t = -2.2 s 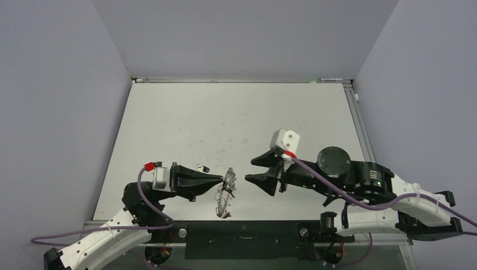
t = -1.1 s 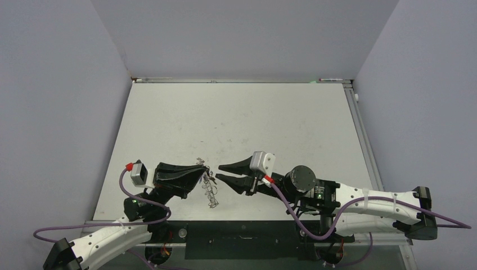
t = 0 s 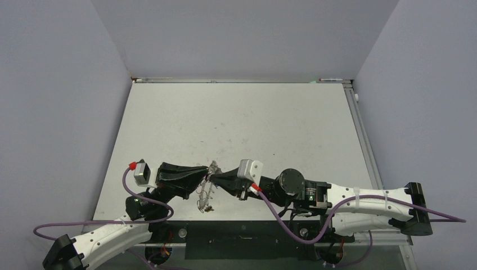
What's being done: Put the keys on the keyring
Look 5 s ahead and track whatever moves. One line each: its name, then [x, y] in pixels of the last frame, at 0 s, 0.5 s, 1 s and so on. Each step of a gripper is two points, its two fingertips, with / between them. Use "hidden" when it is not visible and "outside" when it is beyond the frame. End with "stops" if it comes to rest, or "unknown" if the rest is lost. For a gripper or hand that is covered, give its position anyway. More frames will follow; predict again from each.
metal keyring disc with tagged keys: [208, 187] [204, 183] [209, 188] [212, 187] [213, 189] [215, 190] [218, 190] [220, 190] [217, 192] [224, 190] [229, 189]
robot's left gripper: [207, 166]/[207, 168] [208, 164]/[208, 166] [206, 165]/[206, 167] [210, 168]/[210, 169] [213, 169]/[213, 171] [213, 170]/[213, 172] [217, 171]/[217, 172] [217, 171]/[217, 173] [216, 171]/[216, 173] [214, 162]/[214, 180] [201, 156]/[206, 185]
robot's right gripper: [209, 179]/[210, 176] [204, 179]/[206, 176] [217, 188]/[224, 174] [218, 183]/[224, 169] [213, 189]/[218, 174] [214, 184]/[218, 173] [215, 184]/[216, 181] [221, 176]/[222, 173] [224, 171]/[225, 168] stops

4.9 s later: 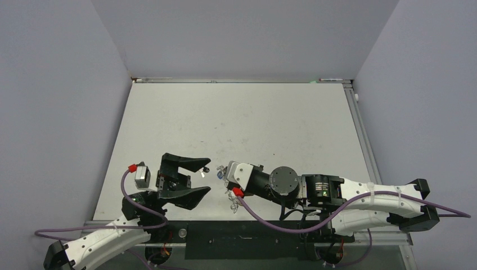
metal keyring disc with tagged keys: [229, 189] [228, 188] [223, 176] [212, 153] [205, 138] [239, 149] [241, 156] [243, 158] stops
robot's left gripper: [209, 159]/[209, 185] [182, 146]/[198, 174] [177, 146]/[200, 161] [171, 146]/[196, 159] [173, 146]/[197, 159] [174, 146]/[198, 160] [175, 146]/[199, 160] [176, 147]/[200, 161] [177, 147]/[200, 161] [176, 147]/[199, 161] [173, 144]/[197, 150]
robot's right gripper: [224, 170]/[225, 168] [224, 169]/[225, 166] [226, 153]/[227, 150] [224, 126]/[225, 124] [217, 113]/[219, 111] [254, 158]/[256, 156] [256, 161]/[257, 160] [261, 173]/[263, 172] [259, 177]/[268, 171] [260, 157]/[277, 151] [281, 149]/[302, 149]

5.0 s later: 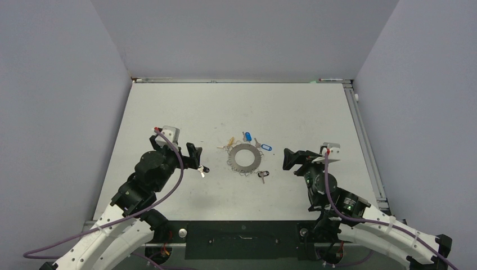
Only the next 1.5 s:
robot's right gripper: [285, 149]/[306, 150] [292, 148]/[312, 150] [293, 150]/[314, 153] [296, 150]/[317, 154]

